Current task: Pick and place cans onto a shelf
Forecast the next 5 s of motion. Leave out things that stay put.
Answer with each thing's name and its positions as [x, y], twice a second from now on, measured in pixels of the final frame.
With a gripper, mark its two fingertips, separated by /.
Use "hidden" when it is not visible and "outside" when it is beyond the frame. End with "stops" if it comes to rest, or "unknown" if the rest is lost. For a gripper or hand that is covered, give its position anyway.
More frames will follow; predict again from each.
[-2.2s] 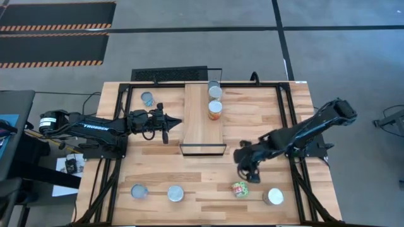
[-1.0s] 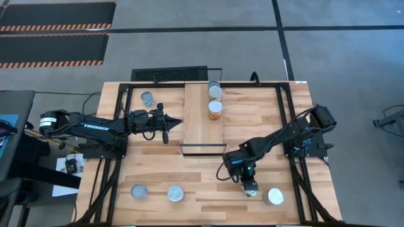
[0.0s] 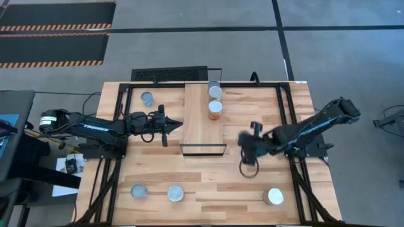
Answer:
robot's left gripper: [183, 124]/[183, 124] [183, 123]/[183, 123] [183, 122]/[183, 122] [183, 123]/[183, 123] [183, 124]/[183, 124] [173, 121]/[173, 121] [172, 122]/[172, 122] [172, 123]/[172, 123] [172, 124]/[172, 124] [171, 138]/[171, 138] [168, 166]/[168, 166]
robot's right gripper: [241, 143]/[241, 143] [221, 130]/[221, 130] [215, 132]/[215, 132] [212, 135]/[212, 134] [211, 134]/[211, 129] [222, 132]/[222, 131] [214, 156]/[214, 156] [216, 147]/[216, 147] [219, 149]/[219, 149] [226, 169]/[226, 169] [229, 157]/[229, 157]

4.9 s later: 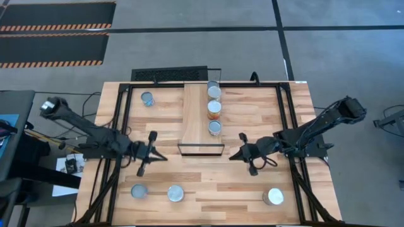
tall orange-labelled can: [175, 194] [175, 194] [175, 193] [175, 191] [176, 187] [177, 183] [180, 168] [188, 123] [192, 114] [197, 113] [196, 113]
robot's left gripper: [168, 160]/[168, 160] [171, 185]/[170, 188] [173, 194]/[171, 199] [172, 191]/[171, 194] [170, 193]/[167, 199] [170, 194]/[170, 195] [174, 174]/[173, 174] [183, 118]/[183, 118] [189, 112]/[189, 112] [195, 112]/[195, 112] [196, 114]/[196, 114]
robot's right gripper: [230, 159]/[230, 159] [227, 151]/[227, 151] stops

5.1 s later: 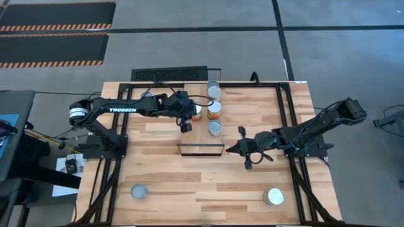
robot's left gripper: [196, 114]/[196, 114] [198, 113]/[198, 114] [181, 117]/[181, 117] [187, 117]/[187, 117] [191, 116]/[191, 116] [192, 113]/[192, 113] [193, 112]/[193, 112] [185, 116]/[185, 116] [157, 107]/[157, 107] [153, 97]/[154, 100] [150, 97]/[152, 99]

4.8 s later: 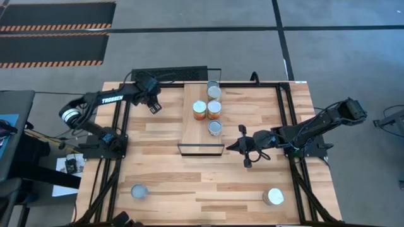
small blue and white can: hidden hidden [179, 123] [192, 125] [187, 126] [185, 126] [190, 127] [190, 127] stops
robot's left gripper: [150, 96]/[153, 100] [156, 101]/[156, 101] [176, 127]/[176, 127] [192, 131]/[192, 131] [188, 130]/[188, 130] [181, 130]/[181, 130] [186, 131]/[186, 131] [186, 131]/[185, 132] [186, 128]/[185, 131] [173, 131]/[173, 131] [176, 128]/[176, 128]

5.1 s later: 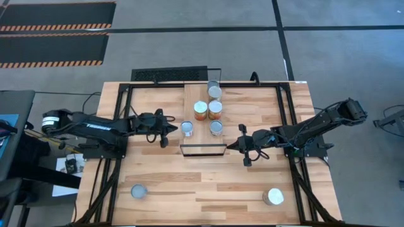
small blue and white can: [187, 129] [190, 129] [193, 129] stops
robot's left gripper: [178, 128]/[178, 128] [184, 129]/[184, 129] [185, 132]/[185, 132] [188, 131]/[188, 131] [191, 129]/[191, 129] [191, 128]/[191, 128] [192, 126]/[192, 126] [185, 123]/[185, 123] [181, 126]/[181, 126] [181, 126]/[181, 126] [180, 129]/[180, 129]
robot's right gripper: [227, 148]/[227, 148] [227, 148]/[227, 148] [227, 148]/[227, 148] [227, 148]/[227, 147] [227, 148]/[227, 147] [227, 148]/[227, 147] [227, 148]/[227, 147] [227, 149]/[227, 149] [246, 163]/[246, 163] [261, 183]/[262, 179] [264, 199]/[267, 187]

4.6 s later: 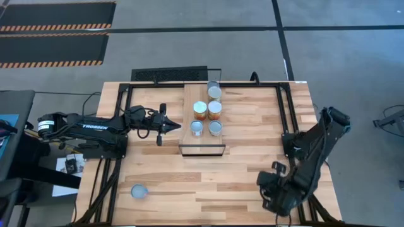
pink-labelled can: [140, 191] [140, 191] [140, 191] [140, 191] [140, 191] hidden hidden hidden [166, 102] [170, 103] [173, 104]
robot's left gripper: [181, 126]/[181, 126] [179, 131]/[179, 131] [167, 141]/[167, 141] [162, 159]/[162, 159] [148, 183]/[148, 184] [142, 192]/[144, 199] [141, 191]/[142, 194] [153, 149]/[153, 149] [166, 104]/[166, 104] [171, 104]/[171, 104] [174, 104]/[174, 105]
robot's right gripper: [262, 188]/[264, 182] [262, 197]/[263, 186] [234, 181]/[234, 180] [228, 163]/[228, 162] [223, 163]/[223, 163] [221, 164]/[221, 164] [221, 164]/[221, 164] [223, 163]/[223, 163] [223, 154]/[223, 154] [227, 156]/[227, 156] [239, 149]/[239, 149]

